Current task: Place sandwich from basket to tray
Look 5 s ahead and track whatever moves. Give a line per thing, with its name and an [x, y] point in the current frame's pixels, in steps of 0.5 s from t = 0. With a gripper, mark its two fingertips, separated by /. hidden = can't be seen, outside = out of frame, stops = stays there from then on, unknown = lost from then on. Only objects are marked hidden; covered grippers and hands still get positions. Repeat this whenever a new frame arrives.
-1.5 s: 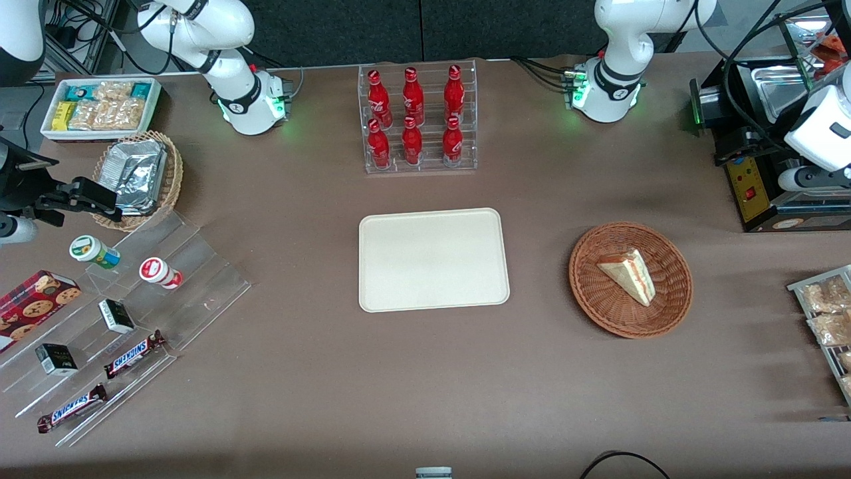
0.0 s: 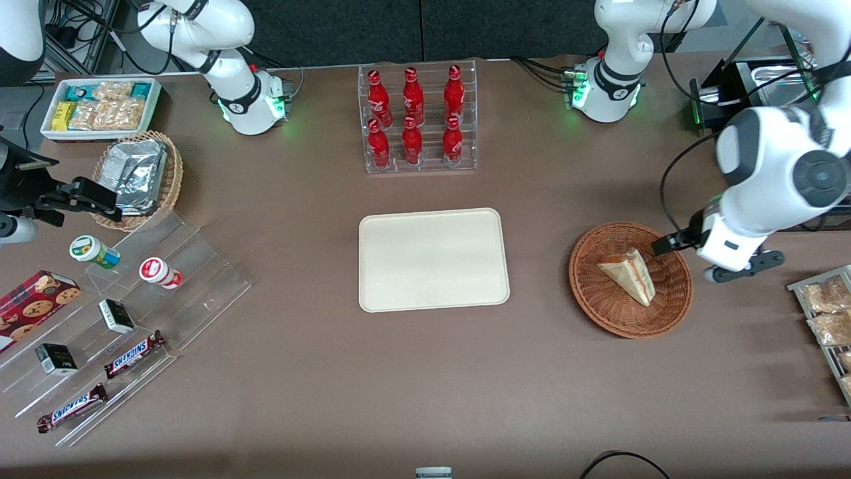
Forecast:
triangular sandwich: [629, 274] [629, 275] [629, 276] [629, 277] [631, 271] [577, 265] [529, 262] [491, 261] [453, 260] [441, 255] [441, 255]
gripper: [658, 251]/[697, 239] [629, 271]/[659, 251] [618, 276]/[646, 256] [618, 274]/[636, 260] [627, 263]/[635, 258] [576, 246]/[582, 244] [500, 242]/[506, 241] [462, 251]/[467, 251] [445, 245]/[450, 245] [430, 243]/[449, 243] [435, 252]/[473, 247]

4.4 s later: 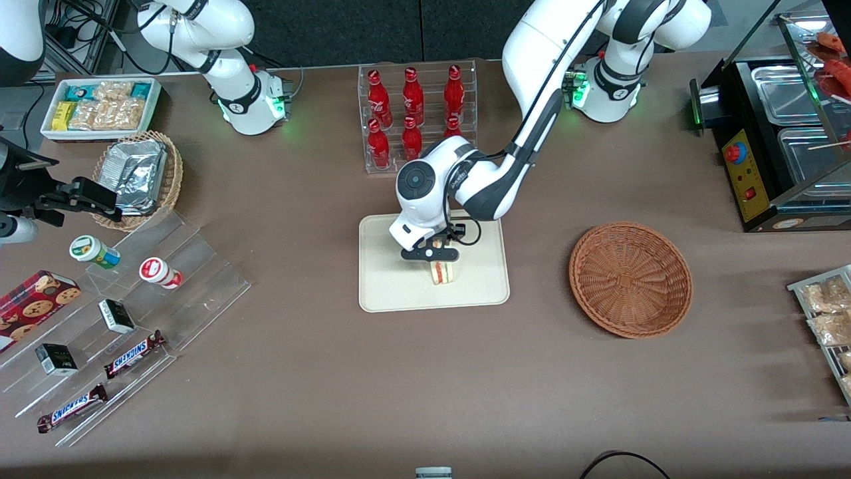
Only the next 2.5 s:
gripper: [434, 242]/[447, 242] [425, 247]/[462, 244] [500, 254]/[542, 240] [610, 231]/[660, 219] [698, 198]/[754, 195] [718, 174]/[774, 173]

